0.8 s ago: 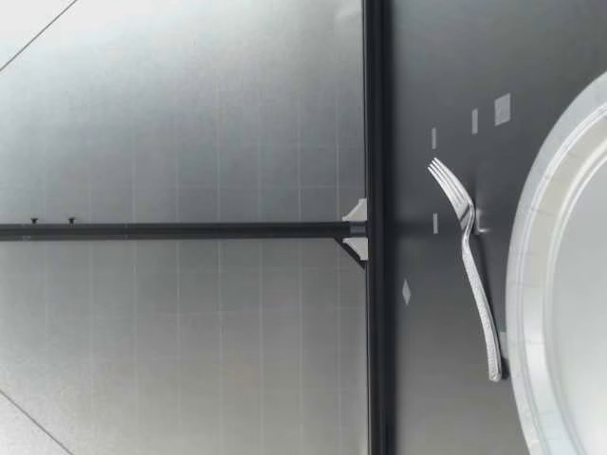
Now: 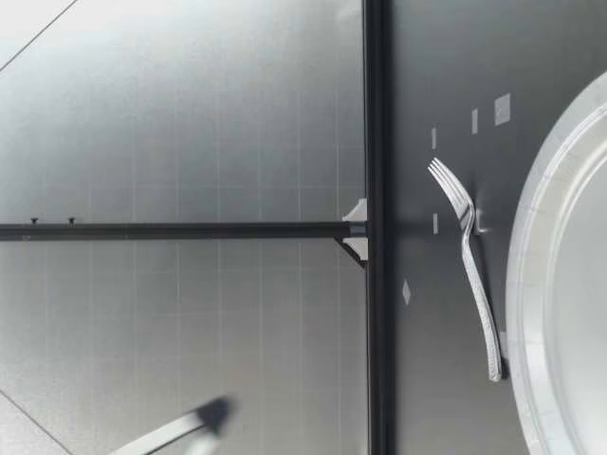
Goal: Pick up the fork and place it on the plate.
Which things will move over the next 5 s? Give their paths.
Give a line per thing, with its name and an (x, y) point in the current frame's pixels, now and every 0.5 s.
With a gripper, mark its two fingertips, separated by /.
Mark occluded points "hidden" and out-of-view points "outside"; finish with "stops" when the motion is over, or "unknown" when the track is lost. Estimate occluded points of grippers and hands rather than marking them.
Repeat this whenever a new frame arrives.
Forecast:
silver fork: (470, 263) (470, 263) (470, 263) (470, 263) (470, 261) (440, 243) (163, 158) (19, 132) (6, 117) (8, 110) (6, 111)
left gripper: (230, 402)/(224, 402) (311, 353)/(301, 354) (391, 303)/(378, 305) (471, 254)/(455, 257) (480, 251)/(467, 253) (445, 236)/(439, 238) (140, 132)/(145, 136) outside (0, 116)/(0, 116) stops
right gripper: outside outside outside outside outside outside outside (40, 0)/(74, 20) (60, 80)/(98, 93) (73, 126)/(106, 134) (79, 136)/(100, 141)

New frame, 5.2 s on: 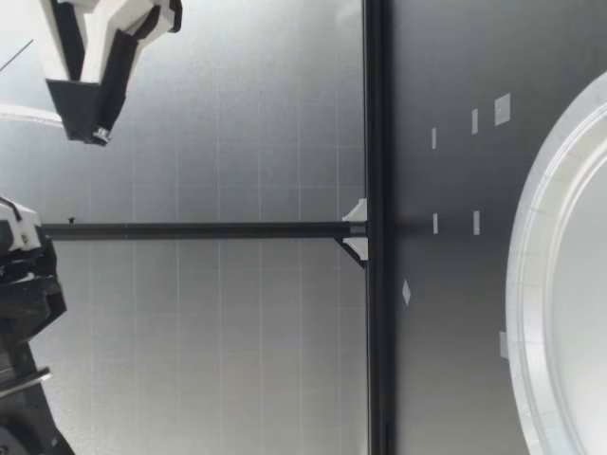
silver fork: (5, 111) (5, 112) hidden hidden hidden hidden (588, 100) (602, 126) (605, 133) stops
left gripper: (0, 118)/(0, 118) (0, 111)/(3, 115) (3, 195)/(20, 195) (6, 300)/(39, 297) (10, 367)/(53, 361) (15, 375)/(58, 368) (20, 382)/(63, 375) (29, 392)/(69, 383) (37, 397)/(76, 387) (49, 405)/(88, 395) (122, 364)/(153, 360)
right gripper: (81, 140)/(98, 144) (82, 141)/(98, 145) outside outside outside outside outside outside outside (252, 163)/(260, 159) (132, 149)/(144, 159)

